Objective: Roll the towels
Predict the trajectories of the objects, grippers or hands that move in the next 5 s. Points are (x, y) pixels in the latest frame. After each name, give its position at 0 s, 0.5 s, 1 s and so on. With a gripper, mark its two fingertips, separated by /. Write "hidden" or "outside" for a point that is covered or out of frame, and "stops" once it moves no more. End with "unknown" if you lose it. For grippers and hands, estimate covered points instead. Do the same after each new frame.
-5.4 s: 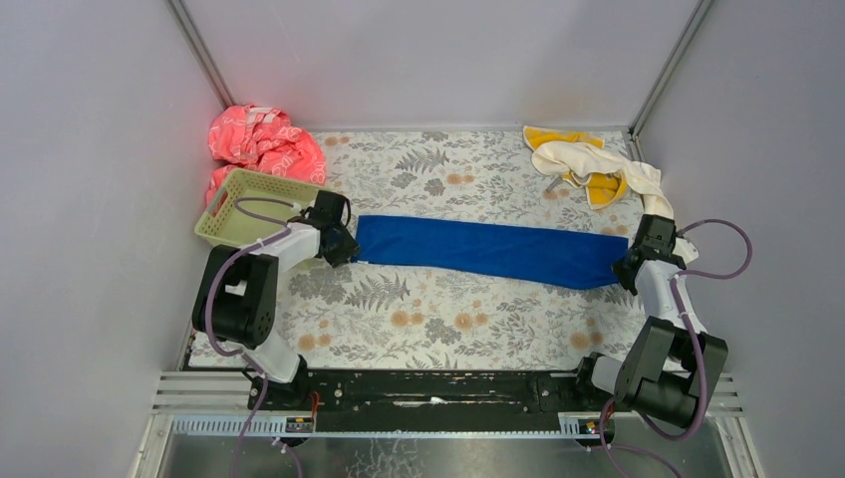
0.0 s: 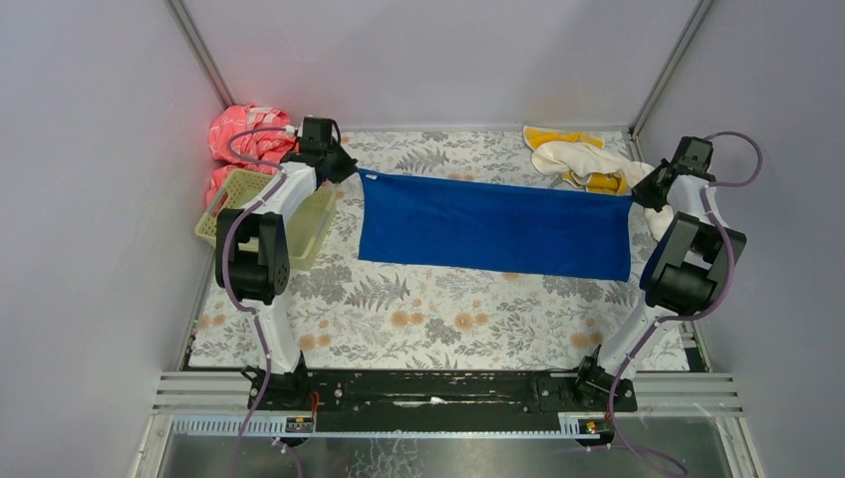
blue towel: (495, 227) (495, 229) (496, 231) (496, 233) (497, 235) (497, 236) (497, 238) (498, 240) stops
robot's left gripper: (349, 167)/(351, 166) (350, 178)/(351, 177) (344, 211)/(345, 210) (342, 237)/(343, 236) (346, 250)/(347, 249) (348, 249)/(349, 248) (352, 245)/(353, 244) (361, 176)/(362, 175) (356, 218)/(357, 217) (353, 223)/(354, 222) (352, 230)/(353, 228)
robot's right gripper: (634, 198)/(634, 198) (633, 203)/(633, 203) (632, 245)/(632, 245) (634, 272)/(634, 272) (632, 279)/(632, 279) (641, 259)/(641, 259) (638, 263)/(638, 263) (653, 210)/(653, 210) (638, 246)/(638, 246) (637, 256)/(637, 256) (643, 263)/(643, 263)

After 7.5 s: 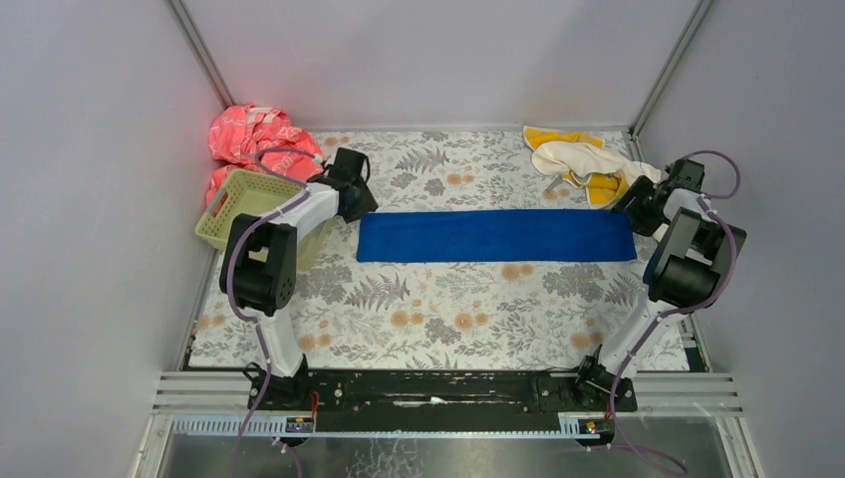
blue towel: (496, 235) (496, 235) (497, 235) (503, 235) (514, 234) (484, 235) (474, 235) stops
robot's left gripper: (358, 215)/(370, 209) (373, 230)/(389, 223) (361, 210)/(382, 202) (320, 201)/(345, 191) (315, 217)/(347, 206) (318, 225)/(351, 215) (323, 228)/(357, 218) (327, 229)/(360, 219) (329, 230)/(363, 221) (331, 232)/(365, 222) (373, 230)/(402, 223)
robot's right gripper: (611, 212)/(628, 227) (625, 224)/(643, 232) (615, 235)/(626, 237) (636, 236)/(636, 236) (613, 189)/(613, 189) (505, 206)/(505, 206) (461, 211)/(461, 211) (441, 215)/(441, 215) (425, 214)/(425, 214) (397, 232)/(413, 235) (462, 224)/(484, 225)

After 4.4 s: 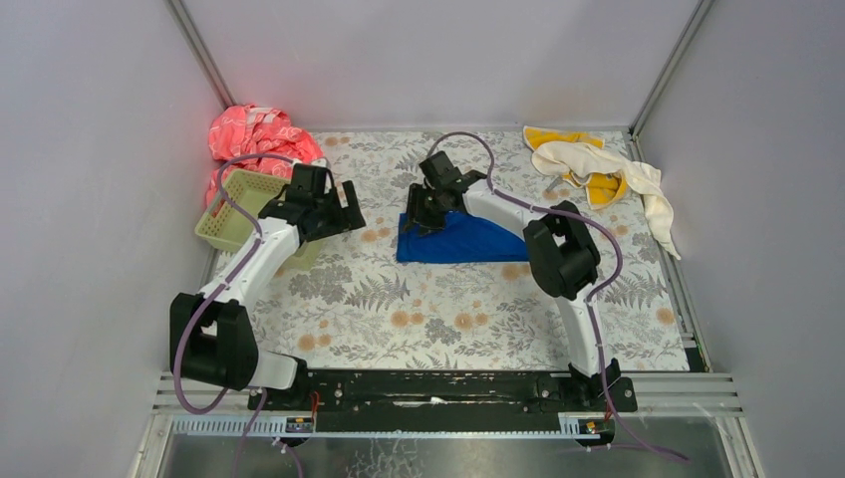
robot's left gripper: (331, 231)/(364, 222) (364, 236)/(396, 229) (401, 216)/(415, 212) (409, 217)/(411, 216) (391, 211)/(397, 209) (392, 219)/(405, 215) (399, 246)/(407, 244) (403, 250)/(407, 248) (404, 246)/(405, 245) (396, 252)/(398, 251) (396, 237)/(407, 235)
robot's right gripper: (403, 231)/(416, 234) (447, 225)/(468, 226) (483, 233)/(506, 233) (489, 229)/(512, 229) (495, 230)/(519, 231) (498, 235)/(521, 236) (501, 237)/(524, 239) (501, 237)/(524, 239) (503, 236)/(527, 238) (505, 237)/(529, 239) (502, 226)/(522, 231)

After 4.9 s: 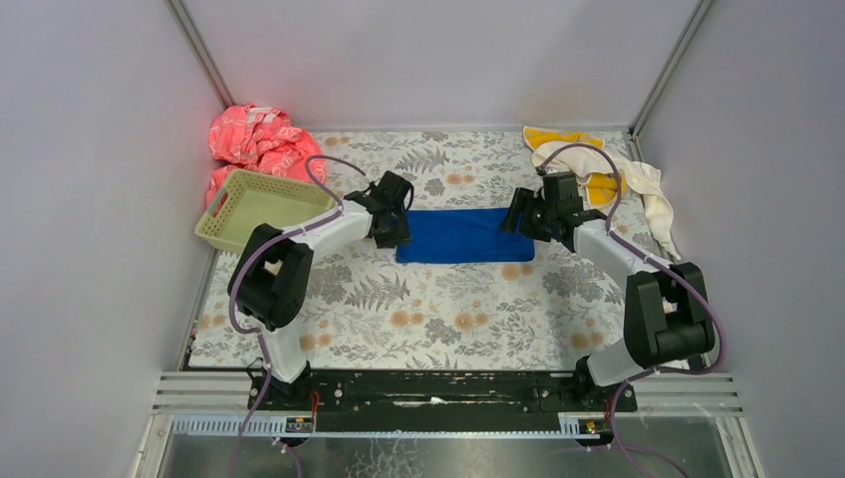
blue towel: (466, 236) (465, 237) (463, 238) (460, 246) (457, 255) (451, 254) (445, 254) (434, 247) stops
robot's left gripper: (393, 244)/(404, 242) (402, 242)/(411, 240) (389, 237)/(403, 232) (398, 245)/(410, 242) (397, 223)/(410, 220) (386, 207)/(412, 205) (405, 234)/(421, 233) (421, 209)/(443, 210) (389, 205)/(420, 200) (385, 281)/(411, 273) (394, 290)/(403, 287)
robot's right gripper: (502, 226)/(522, 231) (511, 239)/(525, 248) (511, 229)/(524, 238) (503, 213)/(514, 222) (502, 260)/(515, 270) (482, 284)/(500, 286) (478, 281)/(490, 281) (433, 305)/(446, 302) (440, 297)/(456, 282) (441, 306)/(450, 287) (443, 316)/(450, 297)

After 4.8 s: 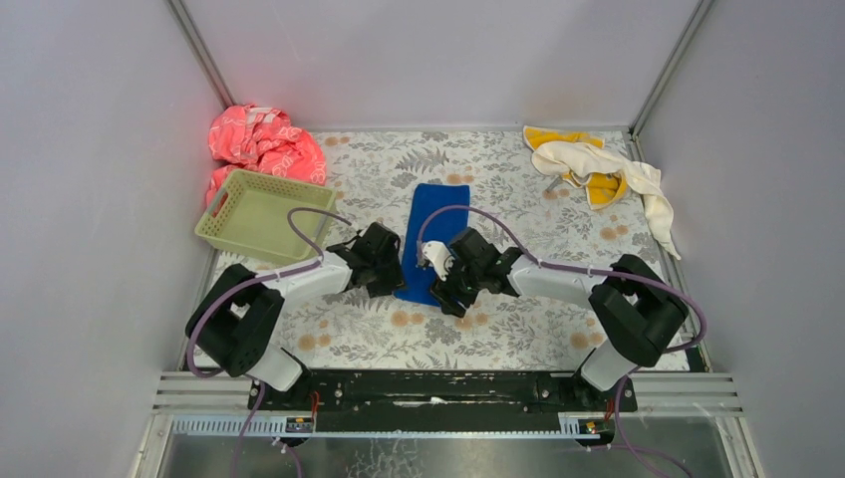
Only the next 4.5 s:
robot's left gripper: (391, 291)/(405, 287) (390, 282)/(397, 280) (380, 279)/(386, 277) (361, 284)/(381, 273) (362, 294)/(384, 280) (365, 302)/(384, 288) (377, 290)/(380, 288) stops
robot's right gripper: (443, 311)/(451, 292) (443, 317)/(448, 299) (433, 311)/(434, 304) (426, 311)/(426, 311) (422, 312)/(422, 312) (426, 312)/(426, 312) (426, 311)/(427, 311) (418, 309)/(427, 296) (427, 306)/(441, 286) (416, 316)/(427, 296)

